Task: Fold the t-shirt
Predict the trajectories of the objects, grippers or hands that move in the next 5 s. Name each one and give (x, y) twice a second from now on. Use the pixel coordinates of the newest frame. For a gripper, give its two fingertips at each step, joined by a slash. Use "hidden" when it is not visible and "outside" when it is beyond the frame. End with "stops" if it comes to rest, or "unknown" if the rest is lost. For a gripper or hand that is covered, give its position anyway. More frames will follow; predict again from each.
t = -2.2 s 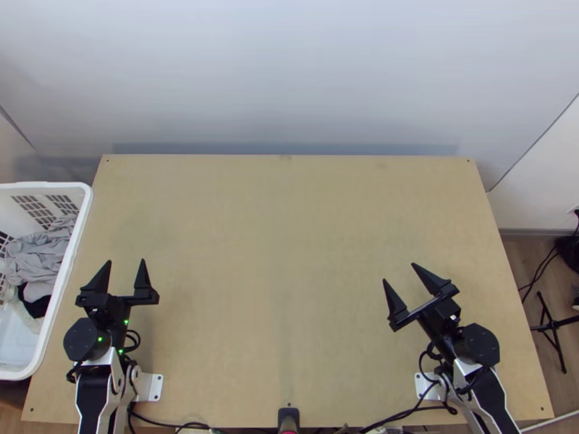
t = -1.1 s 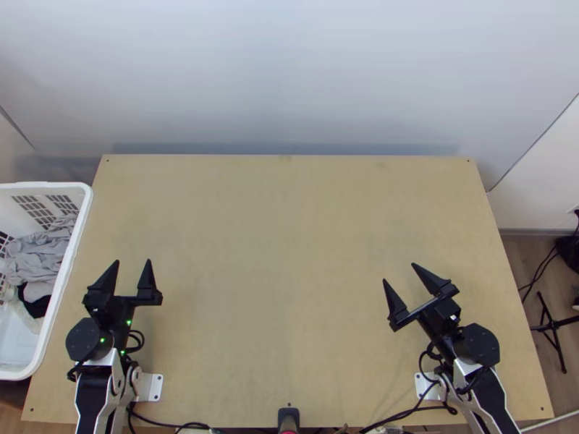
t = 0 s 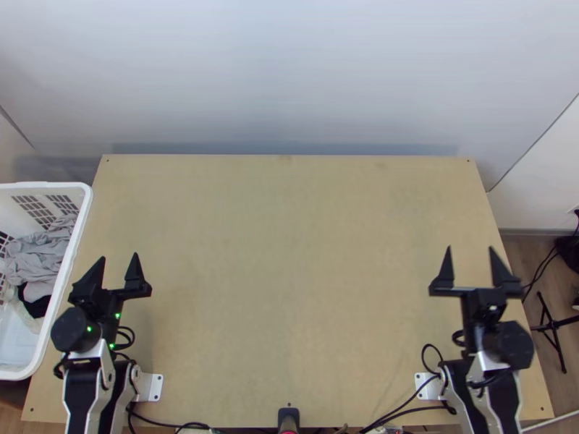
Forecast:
light grey t-shirt: (38, 257) (38, 257) (38, 257) (38, 257) (38, 257) (38, 257) (38, 257) (38, 257) (38, 257) (38, 253) (35, 241)
robot's left gripper: (105, 256)/(139, 253) (80, 220)/(118, 216) (98, 167)/(137, 165) (94, 170)/(131, 167) (35, 206)/(72, 199) (12, 225)/(45, 214) (18, 241)/(46, 229) (36, 246)/(61, 234) (54, 250)/(78, 239) (57, 234)/(57, 234) (20, 190)/(20, 190)
robot's right gripper: (448, 244)/(493, 245) (452, 200)/(499, 199) (418, 153)/(460, 148) (385, 151)/(423, 144) (350, 154)/(386, 144) (338, 165)/(373, 154) (334, 169)/(368, 159) (337, 172)/(371, 162) (339, 175)/(373, 164) (341, 178)/(375, 167) (343, 178)/(377, 167)

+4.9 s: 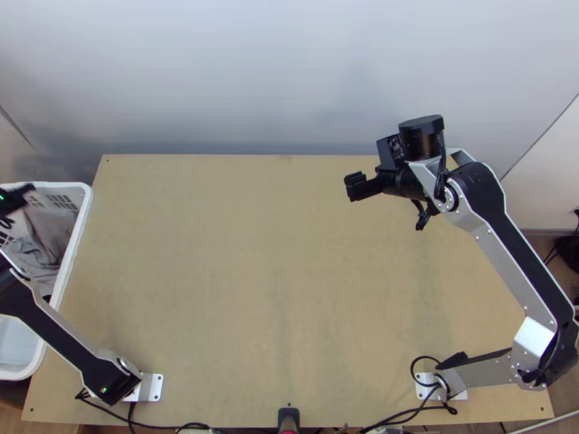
light grey t-shirt: (36, 245) (30, 226) (32, 212) (32, 207) (57, 207) (120, 206) (188, 209) (262, 217) (288, 226) (285, 231) (285, 231)
robot's left gripper: (29, 203)/(29, 203) outside outside outside outside (142, 39)/(142, 39) (279, 85)/(279, 85) (378, 73)/(378, 73) (367, 114)/(367, 114) (306, 127)/(331, 150) (238, 162)/(268, 184)
robot's right gripper: (342, 179)/(376, 168) (347, 179)/(382, 168) (360, 189)/(395, 179) (372, 193)/(408, 185) (389, 203)/(424, 197) (408, 214)/(445, 210) (424, 229)/(461, 228) (427, 240)/(463, 241) (427, 249)/(463, 251) (417, 260)/(451, 259) (382, 267)/(411, 262)

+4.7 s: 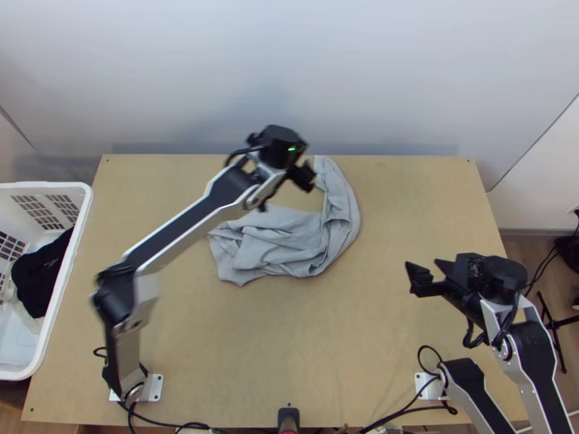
light grey t-shirt: (285, 231) (285, 231) (285, 231) (285, 231) (293, 236) (300, 240) (336, 217) (371, 193) (372, 193) (373, 192) (374, 188)
robot's left gripper: (280, 134)/(308, 157) (211, 181)/(242, 201) (166, 202)/(200, 217) (142, 209)/(178, 222) (132, 210)/(170, 222) (159, 212)/(192, 228) (197, 217)/(224, 239) (219, 209)/(244, 233) (293, 205)/(315, 230) (355, 203)/(377, 225) (369, 206)/(376, 212)
robot's right gripper: (405, 261)/(437, 259) (365, 269)/(392, 264) (322, 268)/(346, 268) (303, 264)/(328, 266) (311, 250)/(313, 249) (315, 206)/(317, 205) (360, 164)/(361, 164) (396, 142)/(397, 143) (390, 149)/(391, 149) (394, 145)/(396, 146) (404, 142)/(405, 142)

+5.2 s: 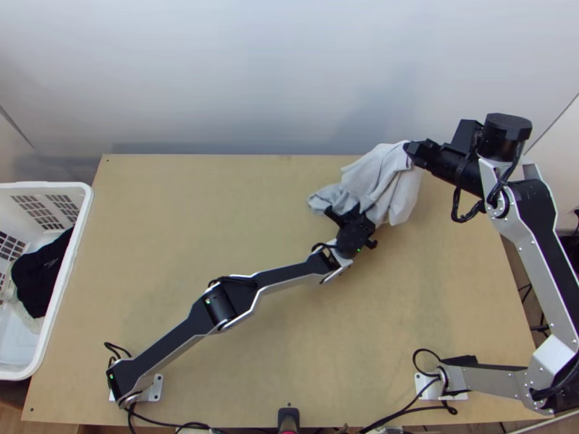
light grey t-shirt: (374, 185) (357, 188) (301, 203) (261, 214) (260, 216) (256, 213) (254, 211) (256, 210) (261, 207) (267, 201) (288, 193)
robot's left gripper: (364, 202)/(364, 202) (331, 163)/(332, 163) (242, 138)/(242, 138) (237, 179)/(237, 180) (223, 174)/(224, 174) (209, 164)/(209, 164) (204, 159)/(204, 159) (193, 158)/(194, 159) (187, 164)/(188, 165) (167, 162)/(168, 163) (163, 169)/(163, 169)
robot's right gripper: (405, 142)/(406, 142) (417, 144)/(418, 145) (384, 160)/(406, 167) (354, 204)/(378, 204) (336, 221)/(363, 214) (328, 231)/(353, 220) (325, 229)/(340, 220) (337, 215)/(338, 214) (359, 188)/(361, 187) (376, 167)/(377, 167) (415, 134)/(416, 133)

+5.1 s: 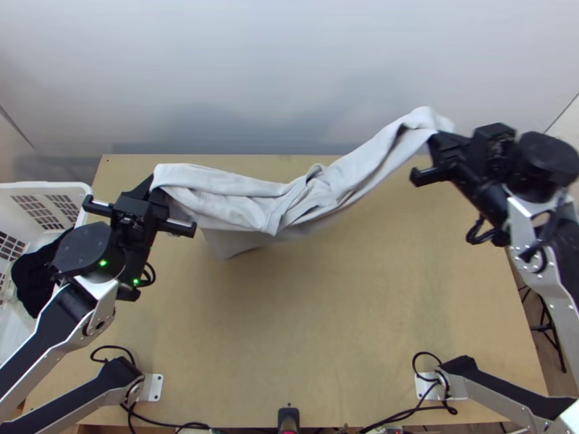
light grey t-shirt: (292, 192) (299, 176) (324, 179) (337, 186) (341, 191) (353, 210) (364, 221) (373, 221) (375, 222) stops
robot's left gripper: (161, 168)/(162, 169) (140, 155)/(141, 155) (137, 175)/(171, 187) (141, 187)/(186, 207) (157, 200)/(199, 224) (184, 231)/(217, 265) (208, 261)/(231, 301) (259, 264)/(277, 300) (323, 268)/(339, 302) (357, 255)/(375, 284) (345, 246)/(363, 269)
robot's right gripper: (426, 127)/(428, 127) (482, 105)/(484, 105) (513, 85)/(515, 84) (508, 71)/(510, 71) (486, 73)/(488, 73) (473, 81)/(475, 81) (456, 92)/(458, 91) (450, 102)/(452, 102) (455, 106)/(457, 106) (463, 104)/(465, 104) (468, 105)/(470, 105)

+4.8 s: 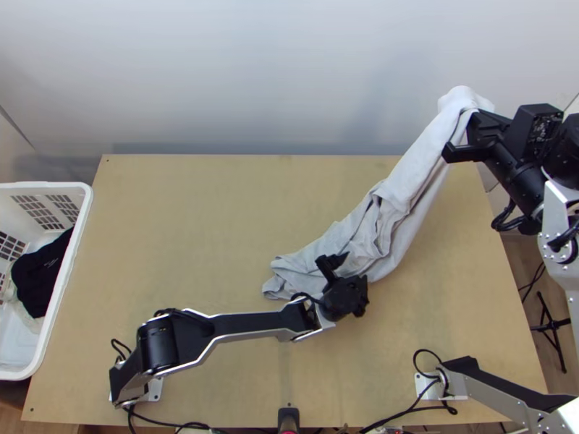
light grey t-shirt: (377, 222) (378, 221) (380, 220) (365, 181) (346, 133) (326, 103) (307, 142) (287, 181) (272, 215) (273, 228) (273, 233)
robot's left gripper: (351, 251)/(369, 276) (340, 249)/(354, 269) (350, 254)/(350, 254) (325, 198)/(325, 198) (167, 29)/(167, 29) outside outside (164, 128)/(164, 128) (164, 93)/(164, 93) (201, 119)/(233, 125) (260, 167)/(291, 194)
robot's right gripper: (467, 105)/(469, 105) (470, 106)/(472, 106) (474, 107)/(476, 107) (478, 104)/(480, 104) (569, 22)/(572, 22) outside (544, 102)/(545, 102) (399, 175)/(400, 175) (400, 151)/(401, 151) (391, 156)/(392, 156) (386, 160)/(387, 160)

